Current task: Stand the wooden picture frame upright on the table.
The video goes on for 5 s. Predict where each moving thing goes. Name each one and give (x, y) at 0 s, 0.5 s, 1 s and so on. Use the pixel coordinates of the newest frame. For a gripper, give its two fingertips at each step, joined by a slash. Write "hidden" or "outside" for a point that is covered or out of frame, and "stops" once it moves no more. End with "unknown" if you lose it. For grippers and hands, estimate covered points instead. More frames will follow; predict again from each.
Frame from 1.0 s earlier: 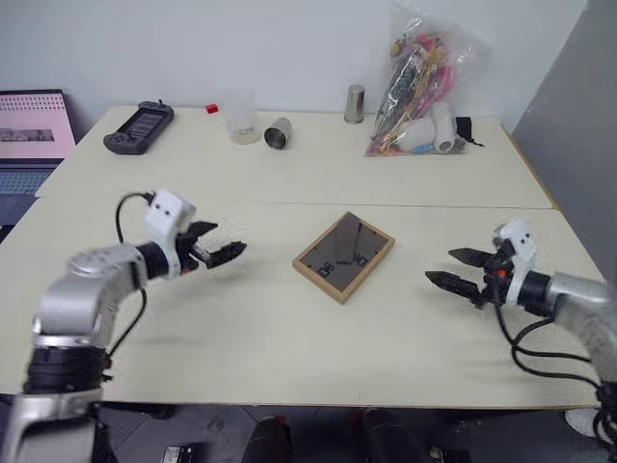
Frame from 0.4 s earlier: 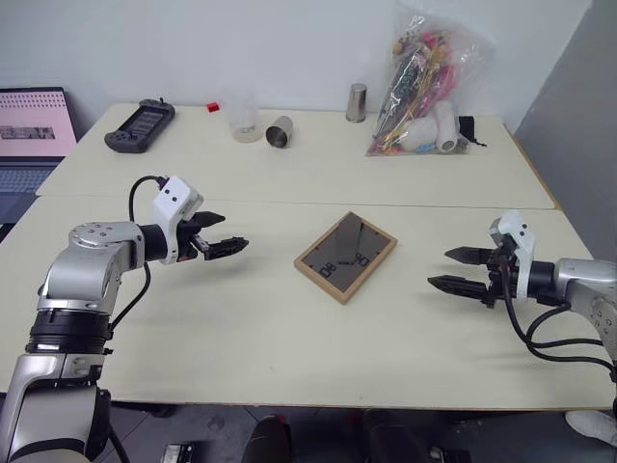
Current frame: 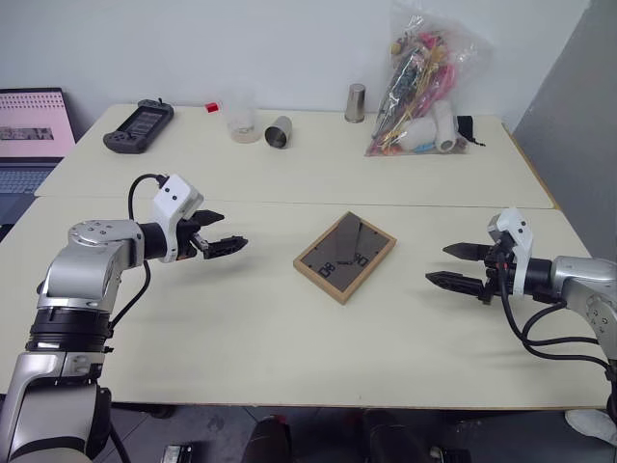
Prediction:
wooden picture frame: (345, 257) (345, 257) (341, 255) (334, 260) (325, 269) (307, 278) (296, 284) (295, 284) (292, 283) (288, 280) (283, 277)
left gripper: (225, 216)/(248, 241) (275, 224)/(286, 236) (306, 242)/(307, 245) (296, 266)/(297, 268) (285, 270)/(286, 272) (270, 279)/(271, 281) (259, 287)/(260, 288) (254, 287)/(258, 286) (256, 293)/(262, 289) (266, 299)/(272, 294) (276, 305)/(282, 300)
right gripper: (443, 249)/(425, 275) (423, 241)/(411, 255) (382, 252)/(381, 254) (367, 248)/(367, 251) (356, 253)/(356, 256) (340, 266)/(340, 269) (337, 274)/(337, 277) (349, 271)/(349, 273) (349, 274)/(349, 276) (339, 279)/(339, 282) (328, 284)/(328, 287)

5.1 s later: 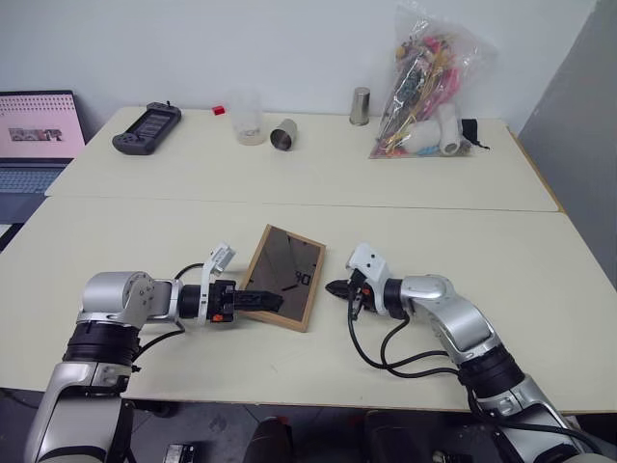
wooden picture frame: (282, 277) (291, 258) (298, 238) (300, 232) (302, 233) (312, 238) (320, 242) (318, 244) (320, 236) (325, 198) (320, 211)
left gripper: (278, 306)/(283, 301) (287, 290)/(292, 285) (297, 273)/(302, 267) (300, 270)/(305, 263) (301, 270)/(306, 263) (311, 271)/(316, 264) (319, 272)/(325, 265) (310, 270)/(316, 261) (271, 245)/(284, 230) (230, 217)/(262, 230) (231, 222)/(264, 241)
right gripper: (326, 286)/(326, 288) (328, 255)/(320, 265) (325, 219)/(306, 237) (314, 216)/(299, 237) (311, 220)/(304, 242) (333, 212)/(327, 244) (349, 209)/(345, 244) (344, 221)/(344, 239) (346, 220)/(345, 235) (342, 209)/(338, 219) (337, 234)/(332, 241)

